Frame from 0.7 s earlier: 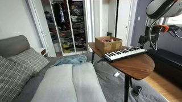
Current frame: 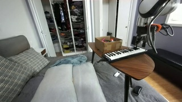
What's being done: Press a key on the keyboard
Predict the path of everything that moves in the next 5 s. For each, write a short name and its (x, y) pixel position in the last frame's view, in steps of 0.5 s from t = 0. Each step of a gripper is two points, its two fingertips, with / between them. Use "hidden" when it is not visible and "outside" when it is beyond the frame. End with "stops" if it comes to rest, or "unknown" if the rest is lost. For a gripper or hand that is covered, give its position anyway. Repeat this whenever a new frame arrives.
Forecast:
gripper: (143, 47)/(135, 50) (131, 49)/(125, 54) (124, 53)/(121, 55) (117, 54)/(117, 54) (115, 56)/(115, 56) (114, 57)/(114, 57) (113, 58)/(113, 58) (113, 57)/(113, 57) (113, 58)/(113, 58) (113, 57)/(113, 57) (113, 53)/(113, 54)

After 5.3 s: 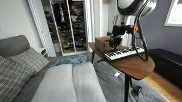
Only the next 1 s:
gripper: (114, 51)/(112, 52) (118, 49)/(112, 51) (120, 46)/(112, 48)

